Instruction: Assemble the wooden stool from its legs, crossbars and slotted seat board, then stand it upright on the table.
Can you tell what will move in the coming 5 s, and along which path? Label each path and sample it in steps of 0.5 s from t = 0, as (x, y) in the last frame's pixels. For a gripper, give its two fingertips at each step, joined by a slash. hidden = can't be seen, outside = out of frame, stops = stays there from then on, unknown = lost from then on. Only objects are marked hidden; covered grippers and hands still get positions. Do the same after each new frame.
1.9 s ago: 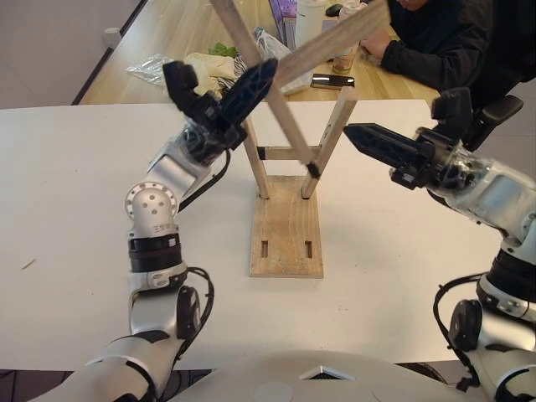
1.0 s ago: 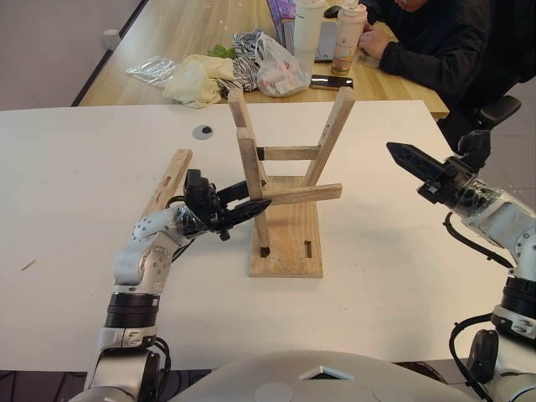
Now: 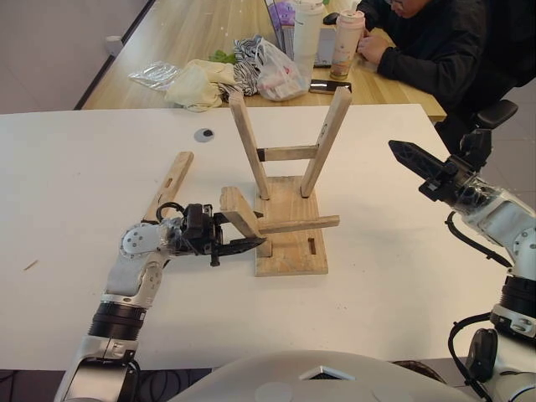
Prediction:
slotted wooden seat with two legs: (291, 188) (291, 188) (291, 188) (291, 188) (291, 188) (291, 188) (291, 188) (291, 188) (291, 188) (287, 187) (277, 183)
wooden leg with crossbar: (265, 222) (266, 221) (265, 222) (265, 222) (265, 222) (265, 222) (265, 222) (265, 222) (265, 222) (255, 219) (224, 207)
slotted wooden leg: (165, 190) (165, 190) (165, 190) (165, 178) (176, 125) (217, 101) (257, 77) (305, 82) (337, 155) (352, 199) (341, 220)
left gripper: (266, 240)/(257, 215) (252, 233)/(237, 211) (192, 188)/(166, 180) (175, 186)/(156, 181) (181, 135)/(167, 135) (221, 109)/(207, 107) (261, 83)/(248, 79) (261, 78)/(251, 77) (226, 100)/(219, 100) (210, 113)/(205, 113) (208, 123)/(202, 123)
right gripper: (389, 142)/(393, 141) (389, 147)/(393, 145) (392, 154)/(396, 153) (392, 151)/(397, 149) (388, 125)/(393, 123) (341, 82)/(347, 81) (293, 38)/(301, 39) (309, 39)/(317, 38) (327, 148)/(335, 138) (334, 212)/(339, 195) (320, 237)/(325, 214)

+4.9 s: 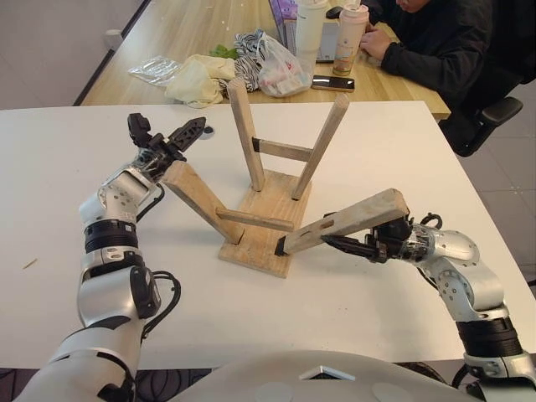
slotted wooden seat with two legs: (274, 184) (287, 179) (292, 173) (290, 165) (290, 160) (295, 157) (300, 154) (304, 151) (308, 157) (310, 171) (299, 187)
wooden leg with crossbar: (219, 208) (245, 204) (251, 193) (246, 181) (259, 176) (287, 175) (315, 175) (350, 170) (373, 171) (387, 183) (380, 184)
slotted wooden leg: (343, 223) (333, 210) (332, 202) (322, 190) (329, 176) (351, 161) (374, 147) (388, 133) (395, 128) (395, 134) (376, 149)
left gripper: (206, 118)/(200, 118) (215, 142)/(210, 142) (283, 151)/(272, 118) (313, 159)/(303, 121) (311, 168)/(305, 138) (305, 178)/(302, 154) (299, 188)/(299, 170) (271, 165)/(259, 154) (268, 129)/(254, 117) (260, 166)/(250, 148) (246, 201)/(237, 183)
right gripper: (321, 238)/(325, 215) (315, 231)/(323, 210) (313, 222)/(323, 201) (305, 210)/(317, 189) (310, 199)/(324, 180) (326, 189)/(343, 172) (342, 178)/(362, 164) (361, 188)/(381, 174) (366, 203)/(383, 184) (379, 219)/(393, 199) (375, 223)/(388, 207)

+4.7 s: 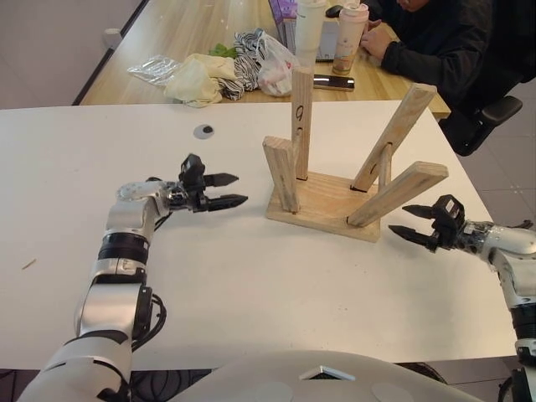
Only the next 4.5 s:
slotted wooden seat with two legs: (311, 177) (291, 194) (272, 212) (266, 211) (268, 210) (268, 203) (273, 176) (283, 135) (293, 94) (295, 87)
wooden leg with crossbar: (394, 188) (370, 181) (347, 175) (328, 165) (323, 162) (325, 158) (331, 147) (337, 134) (344, 121) (344, 119)
slotted wooden leg: (394, 137) (364, 157) (334, 177) (313, 193) (311, 198) (314, 196) (322, 177) (329, 139) (335, 100) (336, 93)
left gripper: (248, 199)/(239, 178) (245, 203)/(235, 187) (242, 208)/(232, 195) (238, 199)/(229, 189) (218, 216)/(215, 203) (231, 249)/(224, 228) (235, 207)/(222, 195) (224, 158)/(205, 152) (213, 109)/(188, 108) (234, 107)/(207, 108)
right gripper: (389, 227)/(402, 208) (366, 220)/(379, 206) (343, 212)/(356, 204) (342, 182)/(350, 179) (364, 194)/(369, 180) (346, 233)/(355, 214) (349, 202)/(360, 191) (375, 153)/(383, 149) (400, 104)/(406, 106) (408, 95)/(414, 99)

